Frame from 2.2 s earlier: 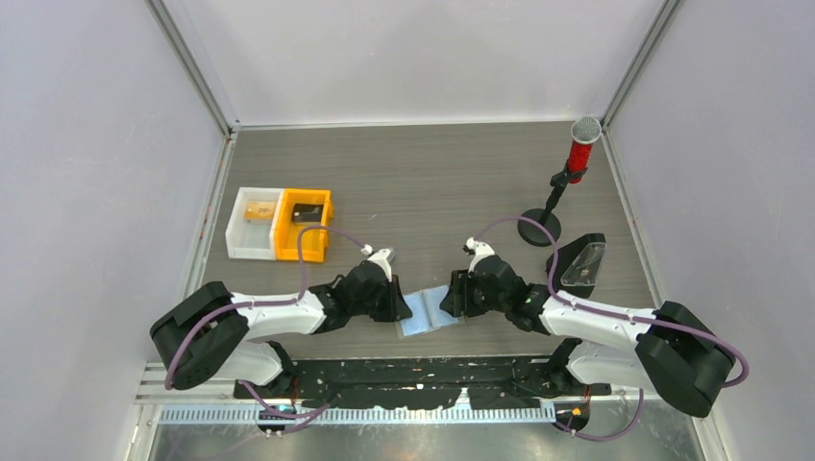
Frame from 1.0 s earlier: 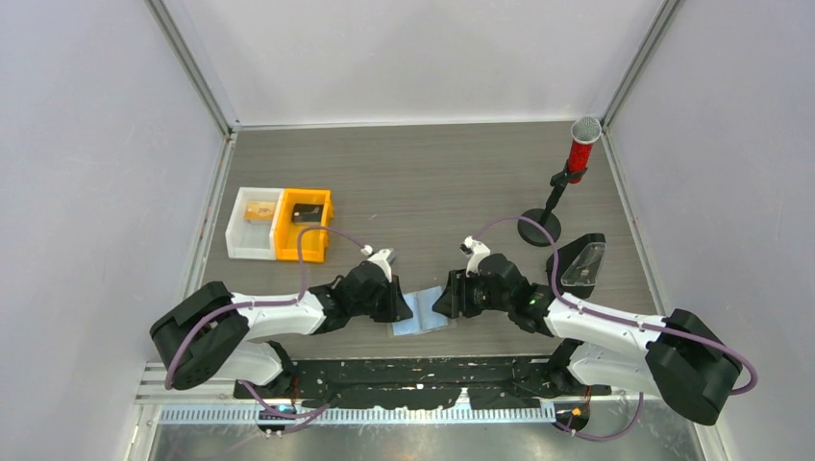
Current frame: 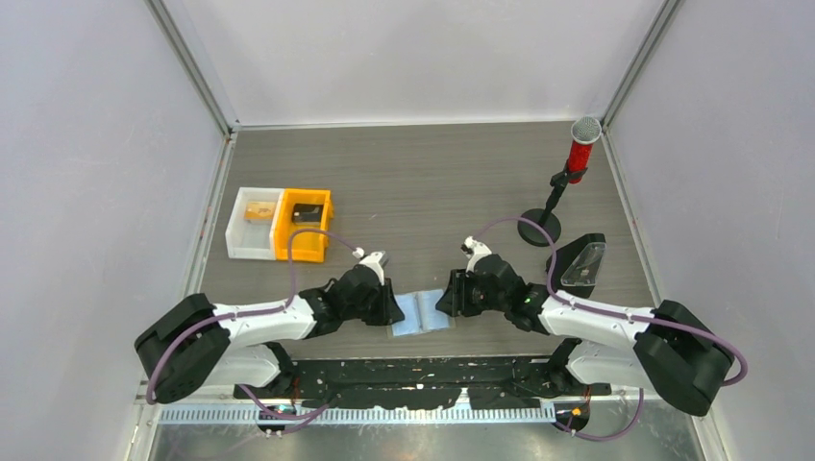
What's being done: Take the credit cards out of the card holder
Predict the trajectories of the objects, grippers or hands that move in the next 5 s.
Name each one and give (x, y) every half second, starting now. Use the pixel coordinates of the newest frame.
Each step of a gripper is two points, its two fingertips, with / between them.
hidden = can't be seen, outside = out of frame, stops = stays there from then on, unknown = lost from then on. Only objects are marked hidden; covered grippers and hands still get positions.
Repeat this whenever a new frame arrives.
robot's left gripper: (400, 315)/(403, 315) (403, 315)/(406, 315) (403, 315)/(406, 315) (403, 315)/(406, 315) (400, 314)/(404, 314) (385, 306)/(392, 307) (375, 305)/(384, 305) (376, 305)/(386, 306) (379, 308)/(389, 308) (392, 311)/(398, 311) (398, 314)/(402, 314)
robot's right gripper: (437, 306)/(448, 304) (436, 308)/(447, 306) (434, 308)/(444, 306) (429, 304)/(437, 303) (423, 307)/(430, 306) (413, 311)/(421, 309) (406, 315)/(420, 312) (402, 317)/(414, 314) (403, 319)/(414, 316) (414, 307)/(424, 304) (416, 314)/(425, 312)

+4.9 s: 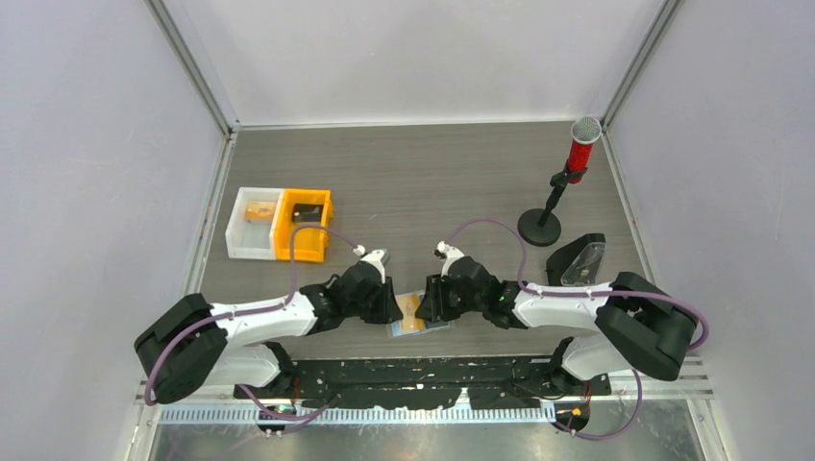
orange credit card: (410, 312) (411, 312) (420, 304) (426, 293) (432, 278) (434, 274) (434, 279) (429, 300) (428, 318) (430, 323) (426, 304)
robot's left gripper: (398, 314)/(402, 314) (399, 314)/(403, 314) (398, 314)/(403, 314) (397, 308)/(405, 309) (406, 295)/(416, 295) (418, 283)/(425, 283) (421, 283)/(422, 283) (412, 303)/(412, 303) (414, 321)/(414, 321) (413, 322)/(416, 323) (400, 293)/(409, 297)
robot's right gripper: (416, 314)/(426, 312) (417, 312)/(421, 311) (426, 304)/(427, 304) (435, 293)/(436, 293) (441, 280)/(442, 280) (444, 278)/(444, 278) (444, 281)/(444, 281) (446, 281)/(455, 273) (439, 305)/(442, 295) (436, 305)/(436, 304) (436, 285)/(436, 285)

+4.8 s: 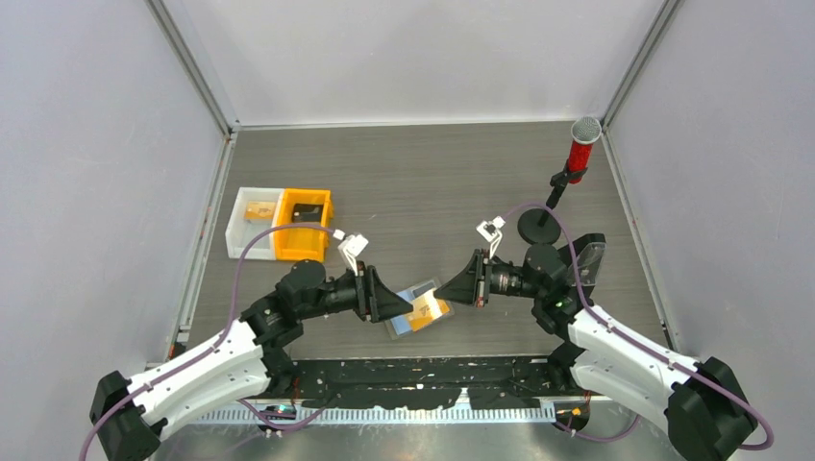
orange credit card: (425, 309) (428, 291) (432, 278) (431, 275) (412, 258) (368, 229) (330, 215) (297, 203) (276, 200) (262, 203) (260, 204)
robot's left gripper: (404, 300)/(412, 305) (400, 289)/(409, 291) (416, 283)/(417, 283) (414, 280)/(414, 280) (395, 259)/(395, 259) (349, 231)/(349, 231) (303, 212)/(303, 211) (288, 200)/(288, 200) (267, 199)/(268, 199) (252, 193)/(252, 193) (253, 193)/(253, 193)
robot's right gripper: (435, 292)/(435, 292) (441, 276)/(441, 276) (450, 268)/(450, 268) (451, 268)/(452, 268) (452, 273)/(454, 273) (449, 284)/(457, 281) (447, 293)/(457, 288) (449, 302)/(467, 298) (445, 295)/(468, 291) stops

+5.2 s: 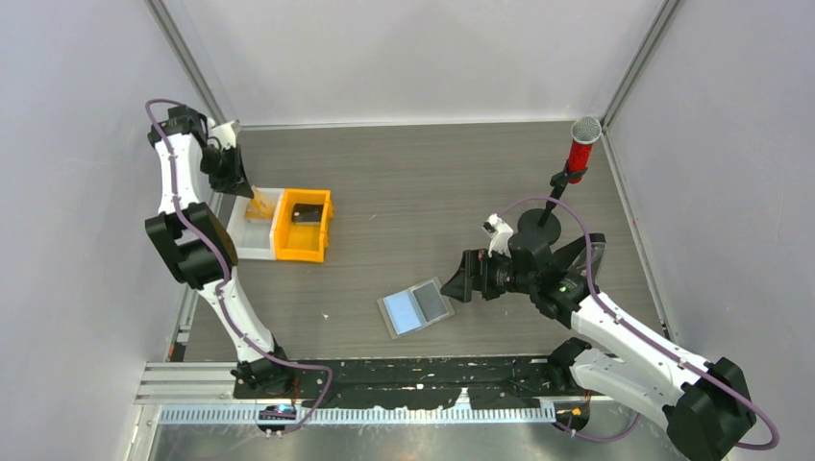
robot's left gripper: (253, 195)/(253, 195) (257, 195)/(257, 195) (251, 197)/(254, 196) (247, 191)/(253, 189) (275, 190)/(280, 186) (334, 240)/(340, 239) (319, 271)/(336, 274) (306, 275)/(338, 278) (301, 273)/(334, 276) (299, 273)/(333, 275) (310, 275)/(337, 274)
robot's right gripper: (442, 290)/(466, 285) (441, 286)/(465, 281) (439, 284)/(464, 279) (439, 279)/(464, 275) (440, 276)/(467, 272) (438, 286)/(464, 281) (414, 314)/(444, 303) (391, 310)/(423, 297) (392, 314)/(416, 303) (394, 316)/(417, 305) (384, 315)/(405, 303)

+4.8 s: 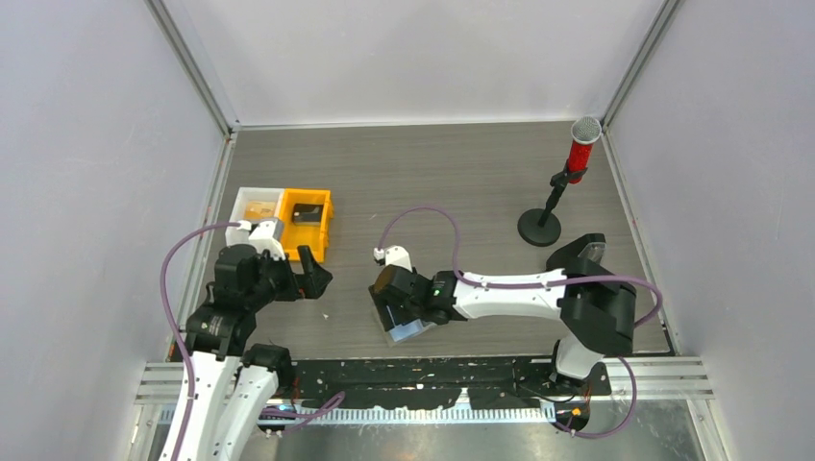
black credit card: hidden (427, 307) (427, 307) (427, 306) (428, 306) (427, 305) (425, 304) (422, 305) (414, 310) (406, 315) (405, 316)
robot's left gripper: (297, 275)/(331, 274) (344, 287)/(358, 284) (379, 304)/(386, 303) (383, 312)/(388, 312) (383, 314)/(388, 314) (383, 314)/(388, 314) (384, 315)/(389, 314) (384, 313)/(389, 313) (382, 313)/(388, 312) (375, 304)/(383, 303) (386, 311)/(390, 310)
robot's right gripper: (383, 319)/(406, 307) (412, 302)/(430, 294) (425, 301)/(442, 295) (423, 304)/(440, 298) (423, 305)/(438, 300) (421, 303)/(433, 298) (421, 307)/(431, 303) (416, 306)/(426, 302) (409, 313)/(419, 308) (399, 321)/(409, 315) (410, 307)/(420, 302)

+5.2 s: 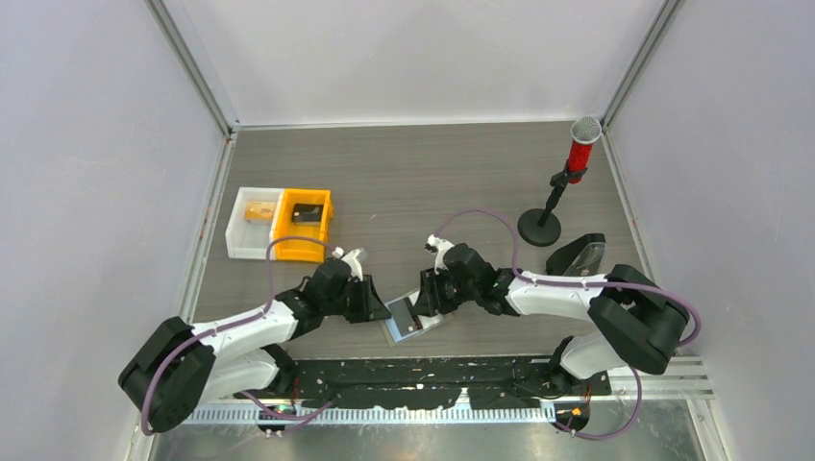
black credit card: (405, 316) (406, 316) (408, 314) (417, 309) (421, 300) (424, 290) (421, 290) (419, 294) (421, 309) (422, 322) (423, 328)
robot's left gripper: (386, 314)/(390, 314) (385, 316)/(389, 316) (386, 316)/(390, 315) (386, 315)/(390, 315) (386, 307)/(397, 306) (393, 298)/(404, 298) (406, 287)/(413, 287) (411, 287)/(412, 287) (414, 299)/(414, 299) (415, 316)/(415, 316) (417, 321)/(417, 321)
robot's right gripper: (414, 310)/(424, 307) (411, 313)/(420, 310) (417, 310)/(418, 310) (425, 305)/(426, 305) (431, 299)/(432, 298) (434, 289)/(434, 289) (432, 284)/(432, 284) (432, 291)/(432, 291) (431, 295)/(438, 287) (429, 301)/(432, 296) (429, 311)/(431, 307)

